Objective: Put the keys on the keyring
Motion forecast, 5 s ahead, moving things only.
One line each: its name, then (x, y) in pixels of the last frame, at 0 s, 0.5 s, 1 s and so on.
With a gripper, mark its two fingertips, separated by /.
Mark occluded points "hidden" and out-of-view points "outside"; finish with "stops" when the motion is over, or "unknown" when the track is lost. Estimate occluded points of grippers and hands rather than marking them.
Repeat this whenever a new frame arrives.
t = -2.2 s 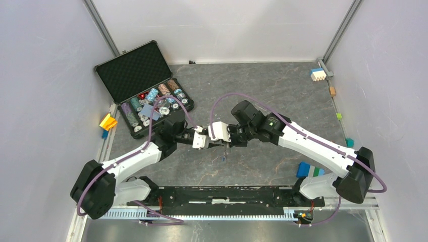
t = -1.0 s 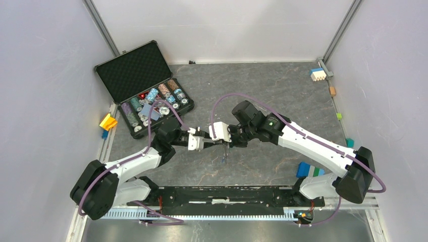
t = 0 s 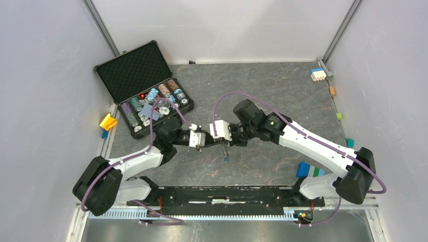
blue-headed key: (227, 158) (224, 157) (222, 156) (227, 158) (227, 162) (225, 164) stops
robot's left gripper: (225, 142)/(225, 142) (225, 141)/(225, 141) (225, 140)/(225, 140) (225, 143)/(225, 143) (225, 146)/(225, 146) (224, 149)/(224, 149) (224, 153)/(224, 153) (224, 153)/(224, 153) (225, 151)/(225, 151) stops
robot's right gripper: (226, 143)/(226, 143) (227, 142)/(227, 142) (230, 146)/(229, 141) (231, 145)/(230, 143) (229, 147)/(229, 147) (228, 151)/(227, 151) (226, 155)/(225, 151) (229, 152)/(228, 146) (228, 152)/(227, 146) stops

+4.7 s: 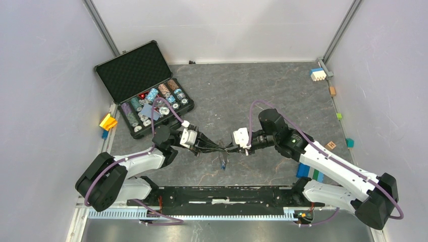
robot's left gripper: (225, 149)/(225, 149) (225, 148)/(225, 148) (226, 147)/(226, 147) (226, 147)/(226, 147) (226, 147)/(226, 147) (226, 147)/(226, 147) (226, 148)/(226, 148) (226, 148)/(226, 148) (226, 144)/(226, 148) (226, 140)/(225, 145) (225, 140)/(225, 143)
robot's right gripper: (226, 151)/(226, 148) (226, 150)/(225, 148) (225, 149)/(225, 149) (226, 149)/(225, 148) (226, 150)/(226, 148) (227, 150)/(227, 148) (226, 149)/(226, 148) (226, 148)/(226, 148) (229, 144)/(229, 144) stops

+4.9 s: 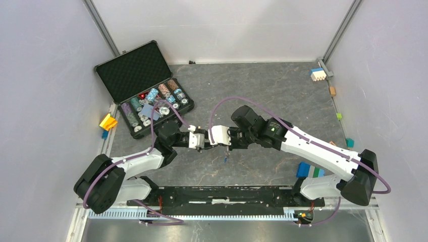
robot's left gripper: (225, 140)/(225, 143) (226, 140)/(225, 143) (226, 141)/(226, 142) (226, 142)/(226, 142) (225, 144)/(225, 144) (225, 145)/(225, 145) (225, 145)/(225, 145) (225, 146)/(225, 146) stops
robot's right gripper: (228, 143)/(228, 143) (228, 142)/(228, 142) (227, 142)/(227, 142) (227, 143)/(227, 143) (227, 144)/(227, 141) (232, 144)/(232, 138) (230, 148)/(230, 142) (229, 147)/(229, 146) (228, 148)/(228, 148) stops

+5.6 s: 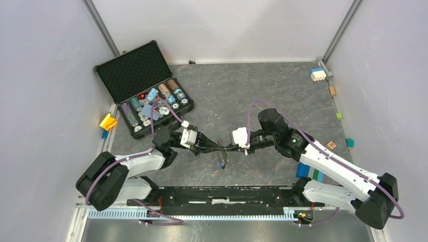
metal keyring: (222, 152) (222, 151) (225, 148) (227, 146) (227, 145) (227, 145) (227, 145) (227, 145) stops
blue-headed key: (223, 166) (223, 165) (226, 160) (225, 157) (226, 155) (226, 155) (225, 156) (225, 157) (224, 158) (222, 159) (221, 160)
robot's left gripper: (225, 148)/(225, 148) (225, 148)/(225, 148) (227, 143)/(227, 145) (225, 136)/(226, 141) (226, 135)/(226, 139) (227, 138)/(227, 139) (227, 140)/(227, 140) (227, 142)/(227, 142) stops
robot's right gripper: (226, 150)/(226, 148) (225, 149)/(225, 149) (227, 144)/(227, 144) (229, 141)/(229, 141) (229, 139)/(229, 139) (228, 139)/(228, 139) (229, 140)/(229, 140) (229, 141)/(229, 140) (230, 142)/(229, 139) (230, 144)/(230, 140) (229, 144)/(229, 144)

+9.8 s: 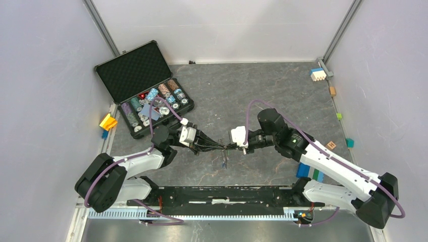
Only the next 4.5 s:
metal keyring: (224, 151) (228, 149) (232, 148) (231, 148) (231, 147) (229, 146) (230, 147) (230, 148) (228, 150) (228, 151)
blue-headed key: (223, 164) (227, 162) (230, 159) (232, 158) (232, 157) (229, 155) (231, 156) (232, 158) (230, 162) (232, 164)
robot's left gripper: (224, 147)/(224, 147) (226, 144)/(226, 144) (226, 135)/(225, 145) (226, 136)/(226, 141) (228, 139)/(228, 143) (229, 141)/(229, 143) (229, 142)/(229, 143) (229, 143)/(229, 143) (228, 145)/(228, 145) (227, 147)/(227, 147)

